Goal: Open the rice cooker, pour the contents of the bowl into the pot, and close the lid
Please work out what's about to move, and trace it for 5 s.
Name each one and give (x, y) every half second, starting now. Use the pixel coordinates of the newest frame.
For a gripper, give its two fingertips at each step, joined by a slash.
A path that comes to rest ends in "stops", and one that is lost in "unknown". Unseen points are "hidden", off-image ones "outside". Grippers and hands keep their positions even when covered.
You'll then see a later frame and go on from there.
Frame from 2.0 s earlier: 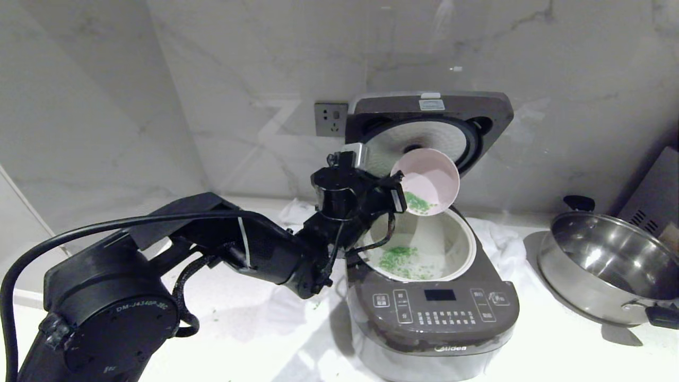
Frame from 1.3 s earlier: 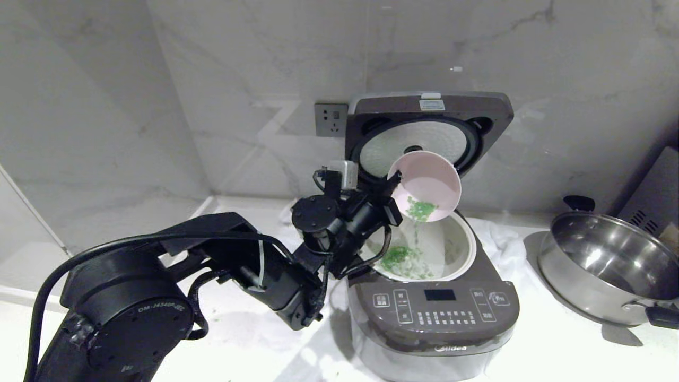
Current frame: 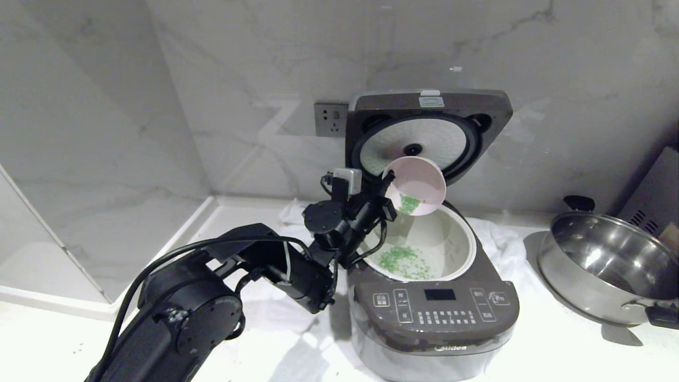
pink bowl: (414, 186) (415, 185) (407, 202) (399, 220) (390, 239) (365, 218) (308, 192) (278, 183) (248, 180) (235, 247) (182, 322)
robot's left gripper: (389, 174)/(390, 174) (389, 171)/(391, 171) (388, 174)/(389, 174) (383, 193)/(384, 193) (367, 225)/(368, 225) (344, 207)/(345, 207) (284, 181)/(286, 181) (252, 178)/(254, 178) (224, 178)/(225, 178) (210, 239)/(212, 239) (159, 316)/(161, 316)

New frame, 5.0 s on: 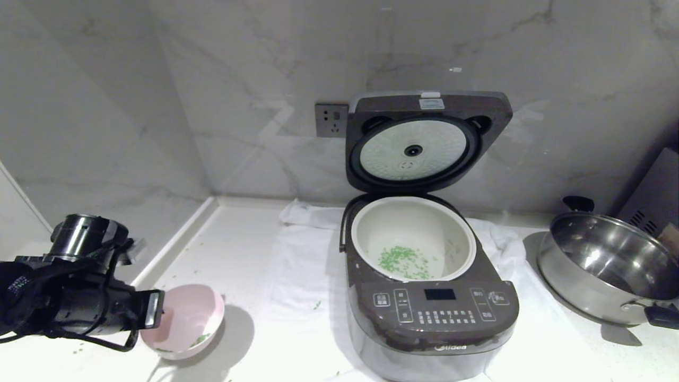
pink bowl: (182, 322) (156, 347) (145, 355) (141, 355) stops
robot's left gripper: (159, 316)/(161, 316) (131, 356)/(133, 355) (107, 373)/(109, 372) (109, 370)/(111, 369) (109, 375)/(114, 372) (91, 363)/(128, 344) (109, 328)/(158, 305) (183, 285)/(234, 272) (220, 262)/(274, 253) (238, 253)/(293, 246) (265, 205)/(320, 192)

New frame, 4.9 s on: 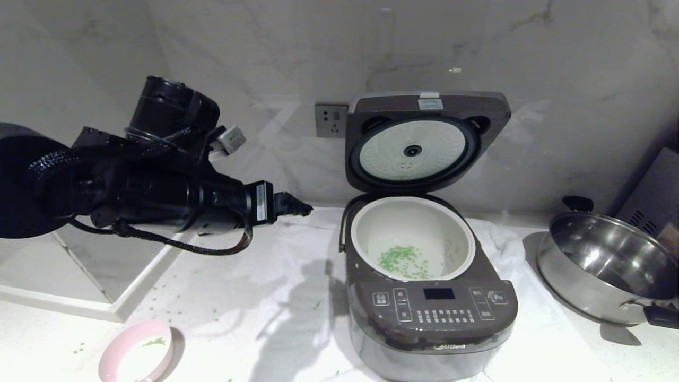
brown rice cooker lid: (423, 140) (423, 140) (423, 140) (423, 140) (423, 141) (424, 146) (426, 155) (429, 166) (430, 172) (431, 185) (432, 202)
robot's left gripper: (254, 222)/(309, 212) (287, 176)/(336, 163) (343, 94)/(345, 93) (381, 78)/(383, 77) (367, 89)/(369, 88) (379, 104)/(381, 103) (381, 124)/(383, 124) (371, 142)/(373, 141) (366, 149)/(368, 149) (365, 155)/(368, 154) (361, 160)/(363, 160)
robot's right gripper: outside outside outside outside outside outside outside (636, 28)/(637, 28) (501, 106)/(502, 107) (468, 163)/(469, 164) (480, 189)/(481, 190)

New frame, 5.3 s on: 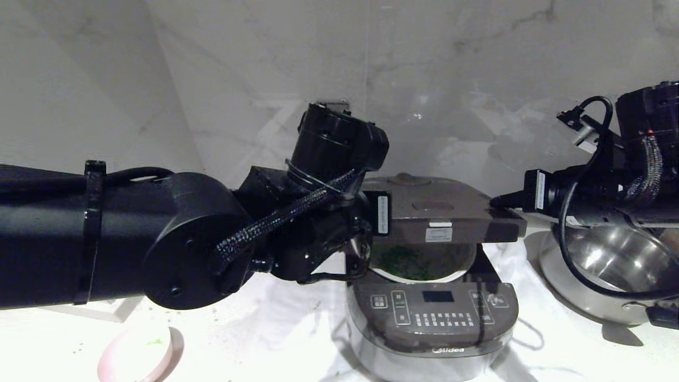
brown rice cooker lid: (433, 209) (430, 223) (428, 232) stops
robot's left gripper: (364, 202)/(366, 202) (357, 213)/(359, 214) (349, 233)/(351, 234) (346, 245)/(348, 245) (357, 254)/(359, 254) (359, 275)/(360, 275) (363, 283)/(365, 283) (369, 283)/(371, 284) (372, 246)/(374, 246) (353, 252)/(355, 252) (248, 259)/(250, 259)
robot's right gripper: (494, 200)/(494, 201) (498, 224)/(499, 225) (490, 241)/(491, 241) (486, 247)/(487, 247) (481, 249)/(482, 249) (479, 251)/(480, 251) (475, 253)/(476, 253) (477, 251)/(478, 251) (486, 225)/(487, 226) (486, 236)/(487, 237) (494, 238)/(494, 238)

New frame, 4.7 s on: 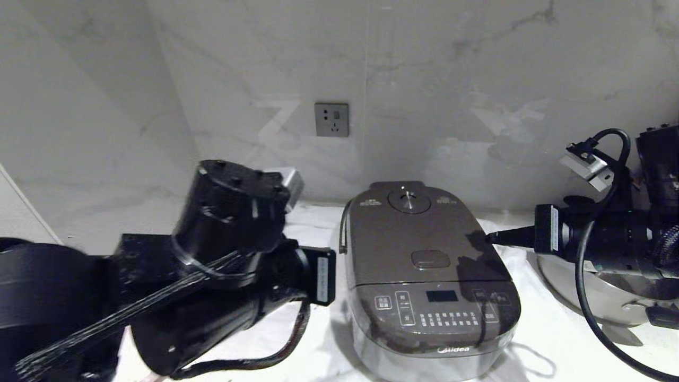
robot's left gripper: (326, 257)/(328, 257) (196, 256)/(198, 256) outside outside outside outside stops
robot's right gripper: (490, 235)/(490, 236) (499, 237)/(500, 237) (504, 232)/(505, 232) (500, 234)/(501, 234) (498, 236)/(499, 236) (486, 250)/(486, 250) (486, 279)/(487, 279) (495, 289)/(496, 289) (501, 295)/(502, 295) (500, 287)/(501, 288) (493, 295)/(494, 295)

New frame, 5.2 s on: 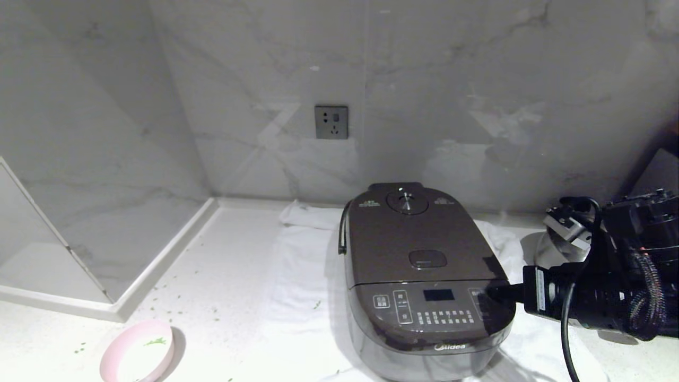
robot's right gripper: (490, 294)/(491, 295) (504, 266)/(504, 266) (587, 231)/(588, 232) outside outside outside outside outside outside stops

